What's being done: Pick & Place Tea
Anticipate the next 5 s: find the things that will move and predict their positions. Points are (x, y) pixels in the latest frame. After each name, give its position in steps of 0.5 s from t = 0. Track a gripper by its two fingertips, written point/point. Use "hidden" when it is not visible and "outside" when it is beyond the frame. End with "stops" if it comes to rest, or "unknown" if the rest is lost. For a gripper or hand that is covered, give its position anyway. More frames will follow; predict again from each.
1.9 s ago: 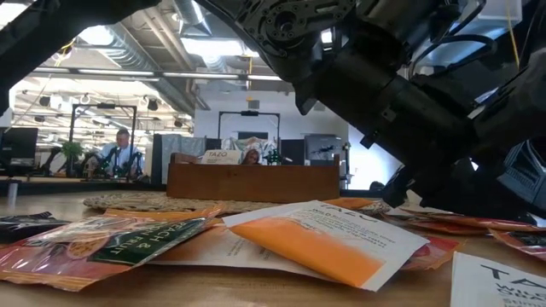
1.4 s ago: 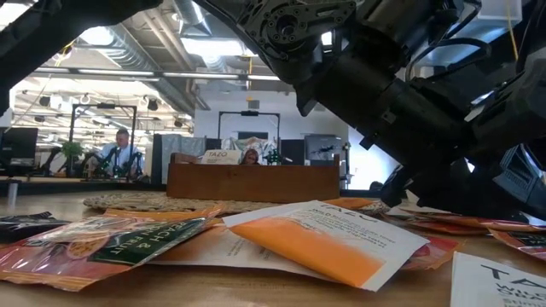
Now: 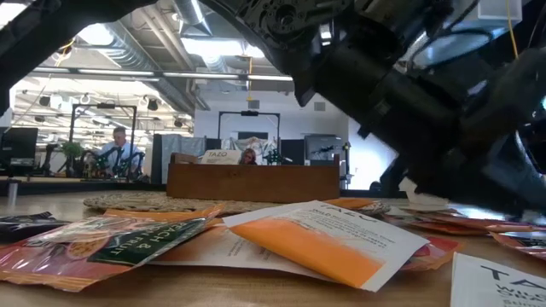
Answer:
dark purple tea packet: hidden (536, 213) (479, 115) (429, 116) (378, 117) (327, 119) (318, 133) (311, 144) (311, 148) (313, 162) (315, 170)
robot's left gripper: (526, 208)/outside (521, 133)/outside outside outside outside outside outside outside outside stops
robot's right gripper: outside outside (536, 109)/(536, 110) (424, 47)/(424, 48) (394, 68)/(394, 69) (348, 111)/(348, 111) (330, 130)/(330, 130) (328, 135)/(328, 135) (330, 135)/(330, 135) (331, 151)/(331, 151) (333, 138)/(334, 142)

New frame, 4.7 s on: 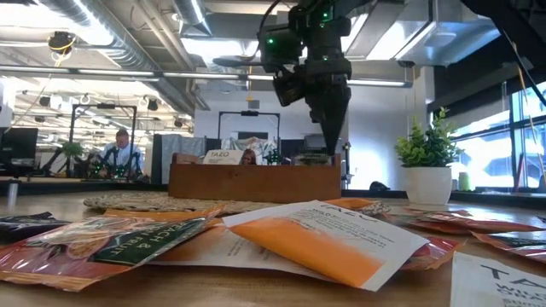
robot's right gripper: (331, 150)/(331, 152) (341, 97)/(343, 103) (427, 16)/(426, 34) outside outside outside outside outside outside outside outside

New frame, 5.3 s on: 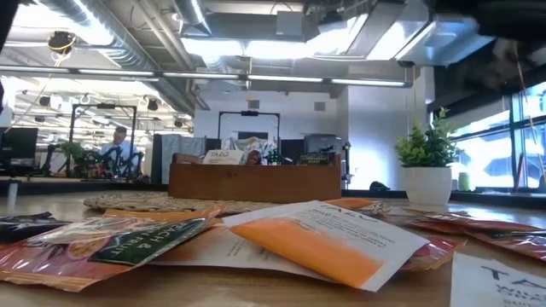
dark purple tea packet: (497, 67) (414, 94) (331, 121) (321, 138) (322, 142) (316, 151) (317, 170) stops
robot's right gripper: outside (366, 58)/(366, 58) (313, 109)/(313, 109) (319, 131)/(320, 131) (317, 132)/(317, 132) (318, 131)/(318, 133) (311, 131)/(311, 134) (303, 109)/(305, 113) (307, 26)/(306, 37) (340, 59)/(338, 72) (419, 78)/(421, 92)

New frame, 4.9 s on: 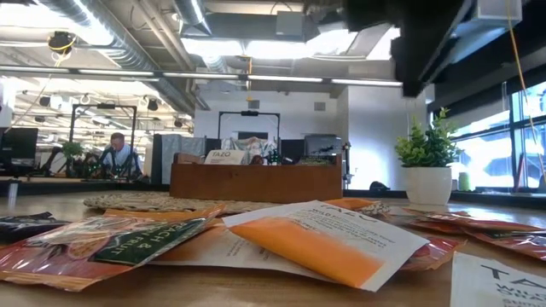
white and orange Tazo tea packet: (334, 205) (334, 205) (334, 205) (334, 205) (334, 205) (334, 203) (329, 197) (327, 193) (328, 192) stops
robot's left gripper: outside outside outside outside outside outside outside (295, 16)/outside (293, 37)/(303, 12) (316, 102)/(332, 71) (309, 142)/(326, 114)
robot's right gripper: (407, 83)/(408, 96) (380, 98)/(386, 116) (369, 142)/(386, 168) (372, 171)/(394, 203) (351, 186)/(375, 213) (356, 196)/(371, 212) (362, 203)/(368, 209) (364, 205)/(365, 206) (367, 208)/(367, 208) stops

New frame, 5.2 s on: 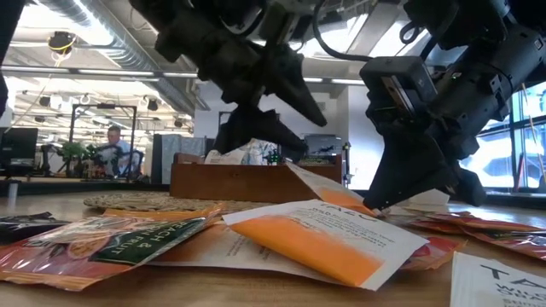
white and orange Tazo tea packet: (331, 191) (326, 190) (328, 188) (329, 188) (303, 141) (256, 110) (225, 127) (221, 153) (220, 154) (221, 158) (219, 170)
robot's left gripper: (307, 149)/(323, 126) (295, 176)/(313, 158) (299, 173)/(311, 159) (305, 167)/(305, 166) (300, 127)/(300, 127) (221, 74)/(221, 74) (215, 115)/(215, 115) (213, 139)/(213, 139) (211, 140)/(211, 140) (216, 138)/(216, 138) (217, 136)/(217, 135)
robot's right gripper: (368, 209)/(368, 209) (363, 208)/(363, 209) (364, 209)/(364, 210) (363, 208)/(363, 209) (364, 151)/(376, 171) (365, 99)/(376, 121) (361, 101)/(373, 123) stops

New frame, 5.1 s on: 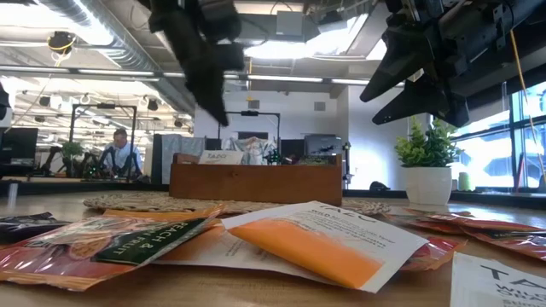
robot's left gripper: (227, 125)/(227, 123) (255, 55)/(251, 42) (274, 38)/(270, 11) (301, 57)/(303, 26) (311, 53)/(317, 21) (304, 68)/(313, 38) (296, 57)/(301, 23) (245, 5)/outside (234, 30)/(209, 5) (278, 50)/(277, 50) (269, 224)/(269, 224)
robot's right gripper: (361, 102)/(373, 123) (375, 93)/(382, 118) (393, 18)/(388, 60) outside/(400, 35) outside/(362, 42) (377, 87)/(362, 104) (355, 136)/(355, 139) (408, 201)/(403, 216) (408, 81)/(400, 130) (377, 119)/(376, 179) (343, 124)/(350, 176)

